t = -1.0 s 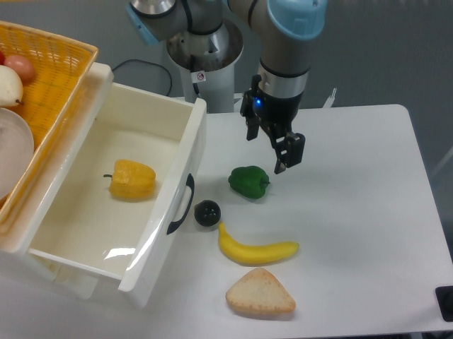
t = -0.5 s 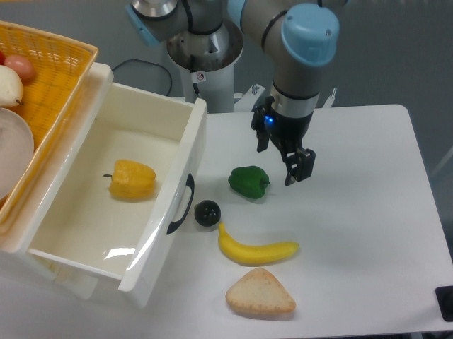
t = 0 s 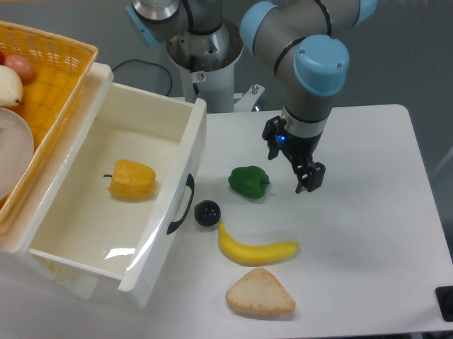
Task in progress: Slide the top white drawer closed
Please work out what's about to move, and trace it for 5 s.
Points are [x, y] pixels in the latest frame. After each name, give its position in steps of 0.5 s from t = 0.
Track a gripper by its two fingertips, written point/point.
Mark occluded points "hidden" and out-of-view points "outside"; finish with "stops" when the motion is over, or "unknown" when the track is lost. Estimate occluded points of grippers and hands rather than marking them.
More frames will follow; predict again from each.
white drawer with black handle: [119, 189] [119, 189] [119, 189] [119, 189] [119, 189] [119, 189] [119, 189] [119, 189] [119, 189] [116, 189] [105, 187]
yellow bell pepper: [132, 179] [132, 179] [132, 179] [132, 179] [132, 179] [132, 179] [132, 179] [132, 179] [132, 179] [130, 179] [120, 177]
gripper: [299, 189]/[273, 158] [309, 193]/[281, 164] [313, 197]/[275, 179] [289, 216]/[250, 201] [266, 229]/[227, 217] [255, 234]/[216, 221] [253, 237]/[215, 223] [243, 240]/[206, 225] [239, 240]/[202, 225] [235, 241]/[198, 225] [223, 240]/[186, 222]

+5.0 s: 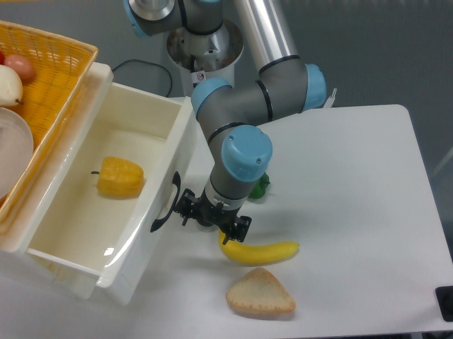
white drawer with black handle: [105, 187] [93, 182] [82, 179] [70, 176] [58, 173] [48, 171] [45, 170] [41, 169] stops
yellow bell pepper: [120, 177] [108, 172] [96, 169] [84, 167] hidden hidden hidden hidden hidden hidden hidden
gripper: [223, 240]/[186, 222] [212, 232]/[176, 214] [201, 231]/[164, 212] [187, 230]/[151, 209] [176, 230]/[141, 208] [162, 229]/[129, 206] [159, 229]/[126, 205] [155, 227]/[122, 204] [158, 228]/[124, 204] [203, 233]/[168, 211] [257, 215]/[225, 189]

